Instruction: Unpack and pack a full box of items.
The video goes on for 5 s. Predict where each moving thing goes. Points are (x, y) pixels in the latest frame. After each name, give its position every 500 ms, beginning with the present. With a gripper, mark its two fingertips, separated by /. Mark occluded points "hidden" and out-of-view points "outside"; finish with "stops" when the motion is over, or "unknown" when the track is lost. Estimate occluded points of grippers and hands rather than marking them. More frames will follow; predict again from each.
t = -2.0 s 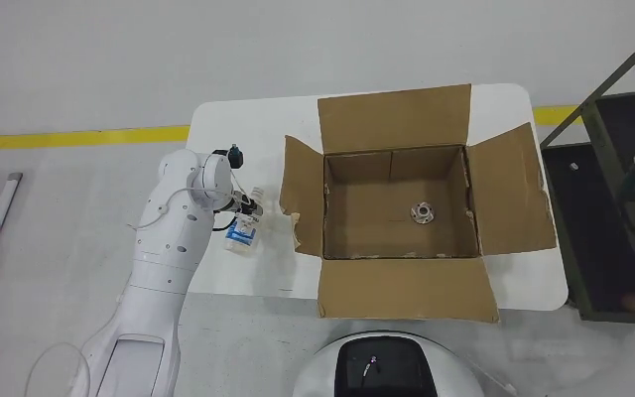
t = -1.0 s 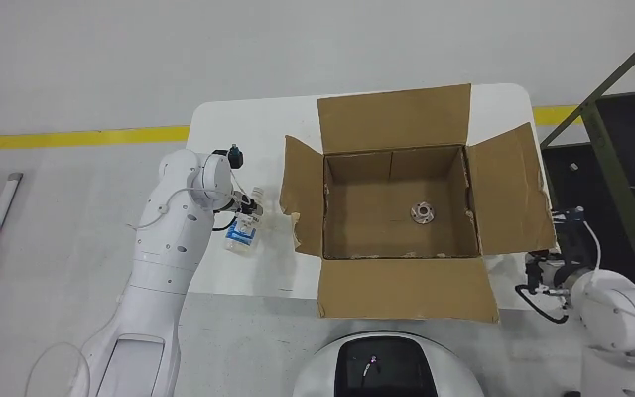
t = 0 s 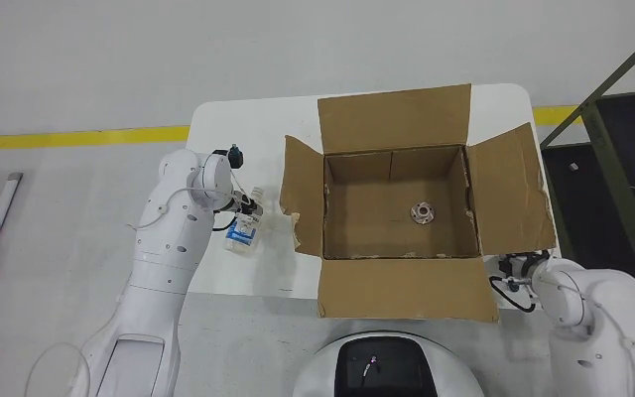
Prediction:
robot's right gripper: (501, 259)/(517, 258) (539, 230)/(556, 232) (625, 112)/(626, 112) (439, 196)/(440, 196) (433, 212)/(434, 212) (418, 205)/(419, 205) (412, 206)/(430, 197) (413, 212)/(437, 201) (407, 214)/(431, 203) (395, 217)/(420, 205) (398, 219)/(423, 208)

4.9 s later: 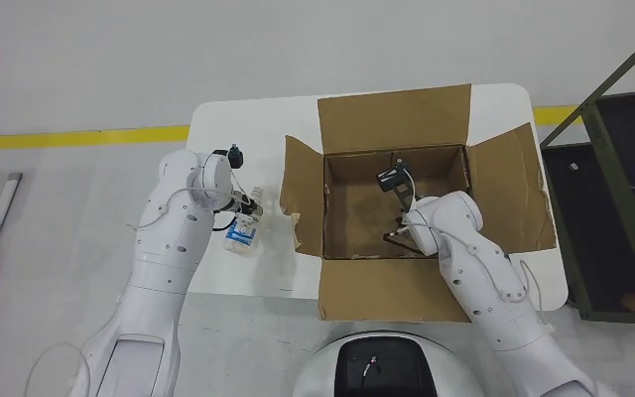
round metal flange: hidden hidden hidden hidden (417, 186) (444, 185) (493, 194) (541, 203) (575, 215) (553, 240) (535, 260)
robot's right gripper: (398, 218)/(424, 207) (400, 220)/(424, 210) (399, 220)/(421, 211) (405, 214)/(413, 210) (416, 184)/(426, 181) (430, 186)/(440, 183) (476, 111)/(490, 107) (623, 84)/outside (564, 227)/(577, 226) (536, 250)/(547, 248) (531, 257)/(542, 255)

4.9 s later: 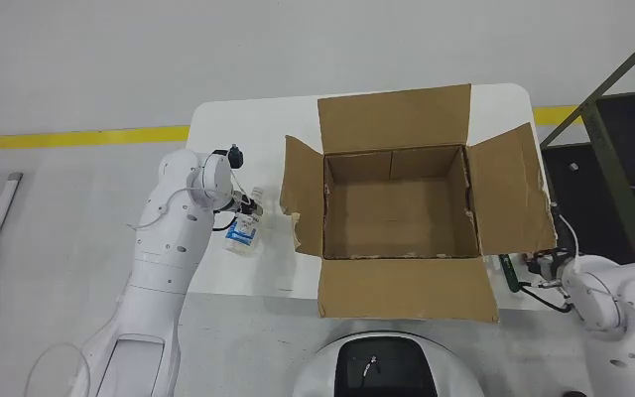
clear plastic bottle with blue and white label: (245, 222) (245, 222) (245, 222) (245, 222) (245, 222) (245, 222) (245, 222) (248, 224) (247, 221) (221, 177) (246, 125)
robot's left gripper: (210, 208)/(264, 213) (210, 208)/(264, 213) (210, 208)/(264, 213) (210, 208)/(264, 213) (210, 208)/(264, 213) (208, 202)/(261, 211) (211, 216)/(257, 239) (219, 221)/(264, 242) (233, 228)/(256, 238) (212, 197)/(238, 197) (234, 133)/(260, 133)
robot's right gripper: (532, 257)/(544, 255) (525, 260)/(545, 256) (557, 212)/(567, 212) (580, 173)/(581, 173) (625, 116)/(626, 116) (624, 110)/(625, 109) (624, 110)/(625, 109) (624, 110)/(625, 109) (615, 111)/(616, 111) (594, 122)/(594, 122) (587, 110)/(588, 110)

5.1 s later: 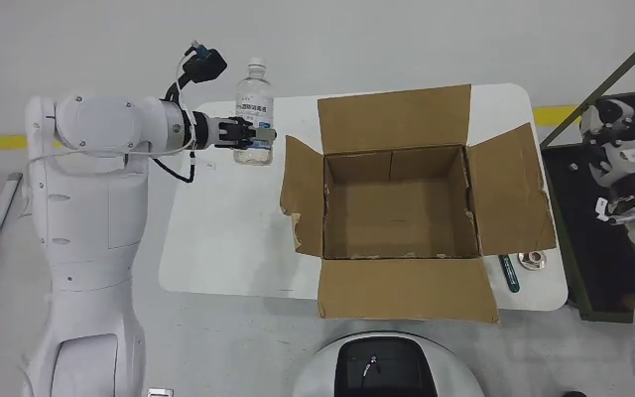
clear plastic bottle with blue and white label: (254, 115) (258, 116) (341, 126) (366, 141) (383, 155) (395, 185) (393, 197) (392, 205) (391, 212) (389, 216) (386, 220)
robot's left gripper: (250, 135)/(275, 136) (255, 136)/(279, 137) (336, 134)/(359, 135) (365, 171)/(389, 170) (378, 177)/(401, 173) (380, 210)/(413, 205) (381, 213)/(413, 208) (388, 230)/(421, 228) (374, 229)/(407, 224) (366, 233)/(397, 228) (352, 227)/(404, 220)
robot's right gripper: (588, 108)/(589, 108) (602, 106)/(603, 105) (600, 103)/(600, 103) (603, 106)/(603, 105) (591, 105)/(592, 104) (589, 106)/(590, 106) (580, 108)/(581, 108) (581, 110)/(581, 110) (581, 109)/(582, 109) (586, 110)/(587, 110) (589, 111)/(589, 110)

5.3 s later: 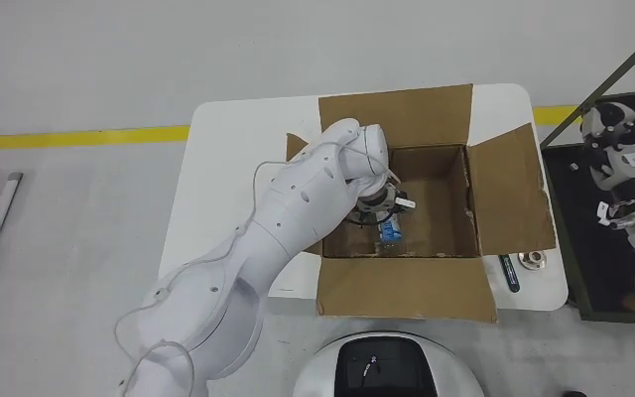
robot's left gripper: (355, 219)/(416, 211) (360, 186)/(428, 175) (308, 180)/(377, 161) (261, 173)/(329, 150) (261, 173)/(329, 150) (263, 158)/(336, 152) (221, 170)/(294, 180) (214, 204)/(285, 220) (224, 214)/(293, 235) stops
robot's right gripper: (590, 110)/(590, 110) (580, 109)/(581, 109) (578, 110)/(578, 110) (586, 114)/(587, 114) (594, 117)/(595, 117) (615, 131)/(616, 130) (615, 131)/(616, 130) (615, 131)/(616, 130) (608, 166)/(609, 166) (616, 195)/(616, 195) (556, 255)/(557, 255)

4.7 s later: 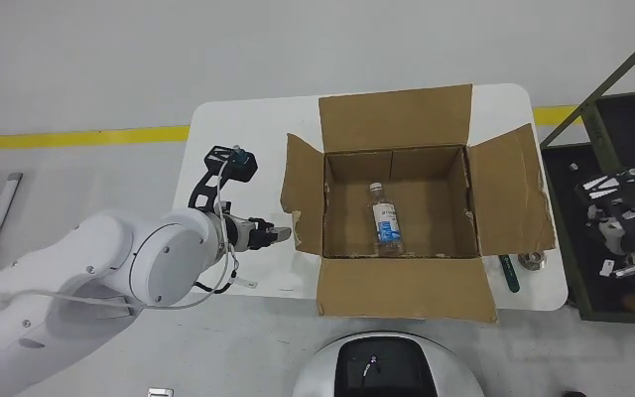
green-handled adjustable wrench: (504, 258) (504, 258) (504, 258) (504, 258) (504, 258) (504, 258) (504, 258) (504, 258) (504, 258) (514, 251) (562, 215)
robot's right gripper: (594, 204)/(595, 204) (544, 257)/(544, 257) (530, 263)/(531, 263) (510, 258)/(531, 256) (497, 258)/(526, 255) (495, 261)/(523, 258) (492, 264)/(519, 262) (492, 263)/(519, 260) (494, 263)/(518, 260) (505, 262)/(507, 261) (515, 246)/(516, 246)

